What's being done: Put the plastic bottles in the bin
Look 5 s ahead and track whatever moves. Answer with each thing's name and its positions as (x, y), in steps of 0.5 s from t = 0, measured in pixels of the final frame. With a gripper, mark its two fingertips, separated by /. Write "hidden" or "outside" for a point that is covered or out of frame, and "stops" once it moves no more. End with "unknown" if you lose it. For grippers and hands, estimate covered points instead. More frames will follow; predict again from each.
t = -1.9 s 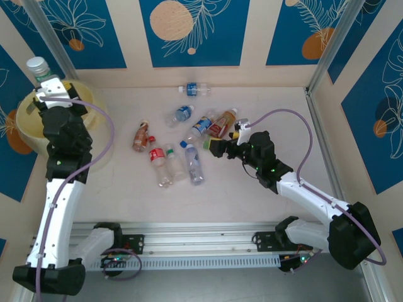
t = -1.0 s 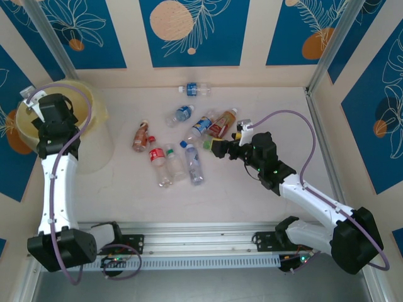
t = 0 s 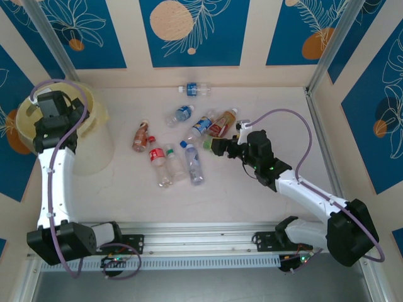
bottle with light green label: (213, 146) (213, 146) (213, 146) (213, 146) (212, 147) (210, 148) (212, 143) (207, 142) (203, 142) (198, 142) (196, 142)
robot's left gripper: (50, 123)/(75, 107) (80, 112)/(102, 100) (134, 115)/(155, 111) (137, 124)/(157, 120) (133, 122)/(155, 120) (134, 124)/(156, 121) (141, 127)/(161, 124) (170, 133)/(185, 129) (192, 139)/(208, 136) (195, 135)/(207, 133) (198, 135)/(206, 134)
robot's right gripper: (214, 139)/(233, 136) (221, 138)/(241, 135) (222, 148)/(239, 139) (224, 158)/(235, 146) (225, 162)/(230, 153) (226, 161)/(228, 156) (225, 159)/(229, 154) (217, 155)/(222, 153) (202, 158)/(207, 156) (195, 161)/(199, 159) (190, 163)/(200, 157)

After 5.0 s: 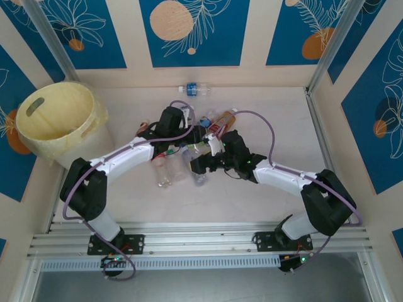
bottle with light green label: (196, 142) (192, 141) (173, 133) (153, 125) (134, 118) (107, 103) hidden hidden hidden hidden hidden
robot's left gripper: (198, 135)/(206, 134) (195, 136)/(203, 135) (189, 133)/(197, 132) (169, 122)/(178, 123) (130, 106)/(143, 106) (87, 85)/(102, 81) (46, 90)/(60, 83) (41, 115)/(55, 104) (48, 121)/(70, 103) (77, 108)/(103, 96) (123, 113)/(150, 108)
robot's right gripper: (190, 164)/(200, 157) (197, 161)/(211, 150) (213, 153)/(231, 146) (222, 145)/(241, 145) (225, 141)/(244, 143) (225, 140)/(244, 142) (226, 140)/(244, 142) (226, 140)/(245, 143) (227, 141)/(245, 143) (227, 142)/(245, 144) (225, 145)/(243, 148)

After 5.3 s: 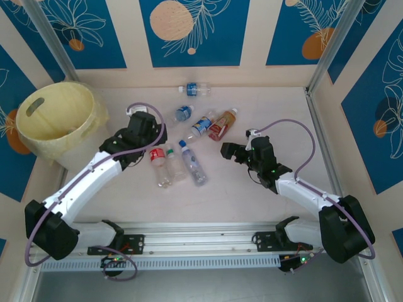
brown coffee bottle: hidden (141, 137) (141, 137) (141, 137) (141, 135) (143, 126) (145, 115) (138, 101) (100, 81) hidden hidden
clear bottle with red cap and label: (159, 164) (159, 164) (159, 164) (159, 164) (157, 164) (153, 165) (148, 166) stops
robot's left gripper: (135, 132)/(160, 129) (141, 163)/(163, 159) (128, 157)/(149, 151) (129, 144)/(148, 139) (135, 146)/(148, 142) (136, 143)/(147, 140) (140, 130)/(149, 128) (132, 118)/(141, 118) (104, 108)/(115, 106) (58, 104)/(71, 100) (56, 116)/(83, 104)

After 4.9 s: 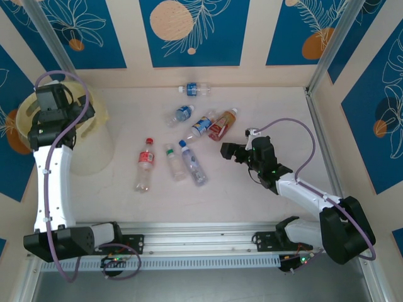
pale blue bottle: (194, 166) (194, 166) (194, 166) (194, 166) (192, 161) (188, 147) (176, 141) (171, 139) (163, 132) (128, 102) (74, 90)
robot's left gripper: (54, 116)/(82, 105) (81, 108)/(106, 98) (125, 113)/(147, 108) (135, 124)/(155, 117) (145, 133)/(162, 126) (175, 142)/(188, 136) (174, 140)/(185, 134) (175, 138)/(181, 134) (167, 131)/(175, 128) (116, 86)/(131, 85) (52, 84)/(68, 78)
robot's right gripper: (224, 144)/(243, 146) (222, 147)/(240, 148) (204, 164)/(221, 159) (190, 179)/(207, 170) (199, 177)/(209, 171) (191, 164)/(200, 159) (177, 162)/(185, 156) (174, 164)/(185, 155) (183, 159)/(199, 145) (207, 145)/(227, 139) (208, 146)/(228, 142)

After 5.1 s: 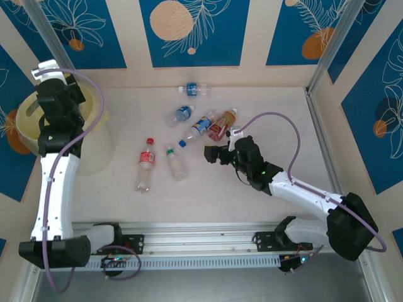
pale blue bottle: (63, 88) (69, 107) (75, 126) (75, 126) (75, 126) (75, 126) (75, 126) (75, 126) (75, 126) (75, 126) hidden
clear bottle with red cap and label: (146, 166) (146, 166) (146, 166) (146, 166) (146, 166) (146, 166) (146, 166) (147, 157) (147, 139) (148, 121) (108, 96)
robot's left gripper: (47, 83)/(63, 77) (32, 100)/(50, 91) (32, 103)/(58, 88) (114, 105)/(141, 103) (134, 159)/(157, 159) (136, 162)/(158, 164) (140, 161)/(156, 162) (143, 160)/(154, 160) (145, 142)/(156, 142) (147, 111)/(157, 111) (107, 82)/(122, 84)
robot's right gripper: (208, 146)/(228, 142) (209, 147)/(229, 143) (209, 146)/(230, 143) (217, 142)/(237, 144) (217, 143)/(237, 145) (217, 145)/(236, 147) (217, 146)/(237, 147) (218, 147)/(238, 148) (218, 147)/(238, 148) (216, 144)/(235, 146) (216, 145)/(235, 146)

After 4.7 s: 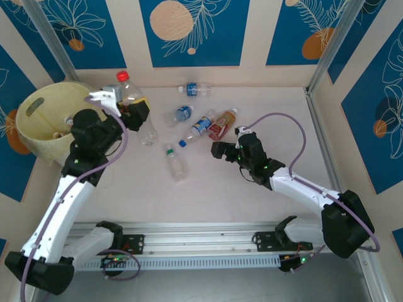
brown coffee bottle: (63, 137) hidden hidden hidden hidden hidden hidden (75, 140) stops
clear bottle with red cap and label: (137, 109) (89, 86) (50, 72) (55, 101) (65, 115) (72, 126) stops
bin with yellow liner: (65, 128) (65, 128) (65, 128) (66, 129) (71, 132) (74, 134) stops
robot's left gripper: (134, 97)/(145, 99) (81, 71)/(99, 70) (31, 69)/(49, 63) (50, 104)/(62, 96) (71, 112)/(88, 104) (61, 103)/(85, 91) (84, 97)/(106, 87) (144, 109)/(165, 105) (155, 127)/(174, 125) (151, 129)/(172, 127) (153, 130)/(174, 128)
robot's right gripper: (216, 145)/(235, 146) (216, 145)/(235, 146) (216, 145)/(235, 146) (216, 144)/(235, 146) (216, 144)/(235, 146) (215, 146)/(234, 147) (216, 144)/(235, 145) (222, 141)/(242, 146) (213, 129)/(233, 135) (210, 128)/(230, 133) (217, 130)/(231, 133)

